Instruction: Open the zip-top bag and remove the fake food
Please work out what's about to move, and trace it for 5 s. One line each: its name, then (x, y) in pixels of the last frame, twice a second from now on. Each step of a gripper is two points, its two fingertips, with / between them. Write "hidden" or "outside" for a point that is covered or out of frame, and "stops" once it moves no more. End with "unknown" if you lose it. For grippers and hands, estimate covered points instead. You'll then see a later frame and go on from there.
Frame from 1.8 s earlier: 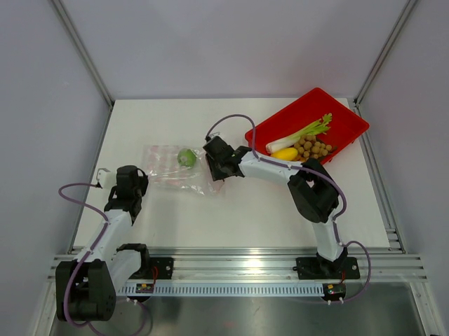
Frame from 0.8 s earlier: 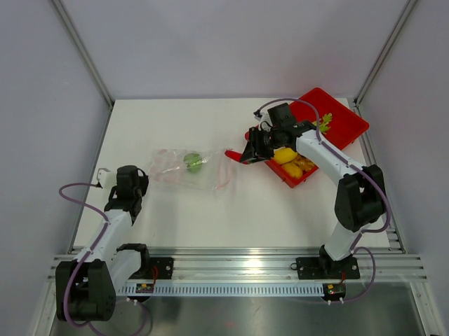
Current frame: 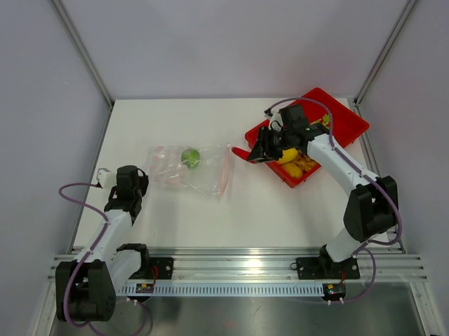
clear zip-top bag: (189, 169) (190, 172) (191, 174) (191, 174) (192, 173) (191, 172) (189, 172) (190, 173) (194, 175) stops
round green fake vegetable: (190, 158) (191, 159) (192, 160) (192, 160) (193, 160) (192, 160) (191, 160) (195, 161) (200, 161) stops
red fake chili pepper: (244, 155) hidden hidden (279, 142) hidden (279, 141) stops
robot's left gripper: (143, 177)/(143, 177) (143, 177)/(143, 177) (143, 177)/(143, 177) (144, 176)/(144, 176) (144, 172)/(144, 172) (144, 166)/(144, 166) (144, 166)/(144, 166) (148, 172)/(148, 172) (154, 180)/(154, 180) stops
robot's right gripper: (249, 159)/(255, 160) (280, 145)/(287, 147) (285, 150)/(293, 152) (281, 149)/(295, 153) (254, 155)/(265, 157) (241, 177)/(247, 177) (225, 189)/(232, 189) (212, 182)/(220, 182) (212, 185)/(220, 185) (210, 179)/(220, 179) (215, 181)/(215, 181)

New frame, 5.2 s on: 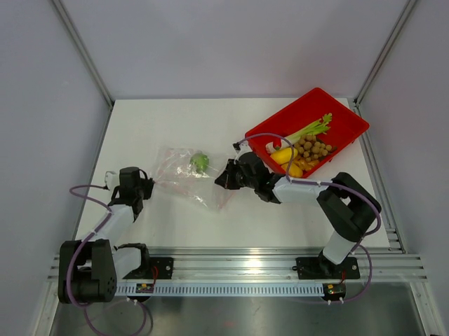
clear zip-top bag: (194, 176) (193, 177) (192, 178) (191, 180) (189, 179) (187, 175) (184, 174) (180, 173) (177, 175) (180, 182) (174, 184)
round green fake vegetable: (199, 163) (196, 164) (193, 166) (192, 167) (191, 167) (192, 167) (197, 171) (197, 173) (193, 175) (192, 176) (186, 177)
robot's left gripper: (151, 181)/(151, 181) (149, 181)/(149, 181) (144, 178)/(144, 178) (142, 178)/(142, 178) (142, 176)/(142, 176) (144, 173)/(144, 173) (143, 163)/(143, 163) (146, 162)/(146, 162) (145, 159)/(145, 159) (138, 180)/(143, 159) (122, 185)/(130, 162)
robot's right gripper: (216, 181)/(216, 181) (225, 179)/(225, 179) (224, 175)/(230, 175) (234, 180)/(236, 180) (228, 193)/(229, 193) (217, 189)/(221, 190) (209, 187)/(218, 189) (202, 184)/(215, 185) (201, 189)/(213, 190) stops

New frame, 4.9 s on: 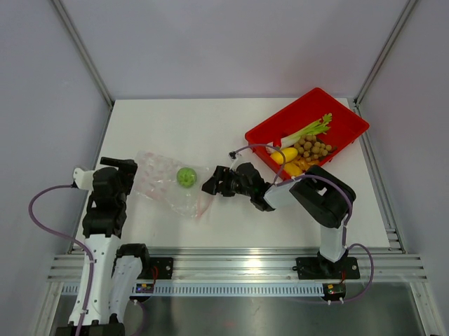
robot's left gripper: (123, 184)/(130, 161) (134, 182)/(141, 159) (155, 185)/(164, 163) (163, 189)/(172, 168) (167, 189)/(174, 172) (168, 187)/(174, 172) (167, 185)/(174, 170) (168, 184)/(177, 169) (172, 183)/(182, 167) (175, 185)/(187, 168) (179, 185)/(190, 168)
robot's right gripper: (201, 187)/(213, 188) (201, 188)/(213, 189) (202, 189)/(214, 190) (202, 189)/(214, 190) (201, 189)/(213, 190) (202, 188)/(217, 186) (195, 191)/(211, 184) (194, 195)/(210, 185) (191, 192)/(206, 177) (189, 191)/(204, 175) (191, 181)/(206, 166)

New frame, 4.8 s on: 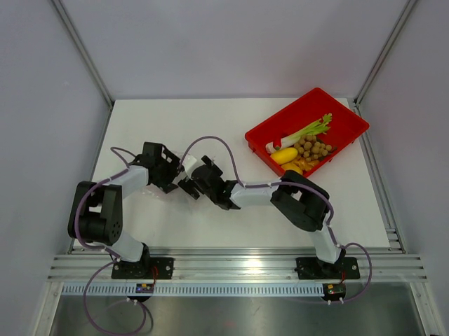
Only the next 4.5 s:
round green fake vegetable: hidden hidden hidden hidden hidden (284, 138) (290, 127) (307, 113) (319, 109) (316, 110)
red fake chili pepper: (279, 141) (279, 141) (279, 141) hidden hidden (278, 141) (274, 140) (267, 136) stops
robot's left gripper: (178, 185)/(189, 169) (180, 184)/(191, 167) (177, 180)/(185, 162) (169, 181)/(178, 163) (169, 167)/(177, 150) (168, 161)/(181, 150) (169, 159)/(184, 150) (172, 157)/(186, 151) (168, 155)/(181, 150) (169, 156)/(183, 152)
robot's right gripper: (192, 184)/(207, 168) (192, 180)/(205, 167) (196, 179)/(210, 167) (218, 151)/(236, 146) (264, 132)/(283, 136) (282, 137)/(299, 144) (284, 135)/(305, 145) (284, 130)/(305, 140) (278, 138)/(297, 146) (278, 140)/(297, 148)

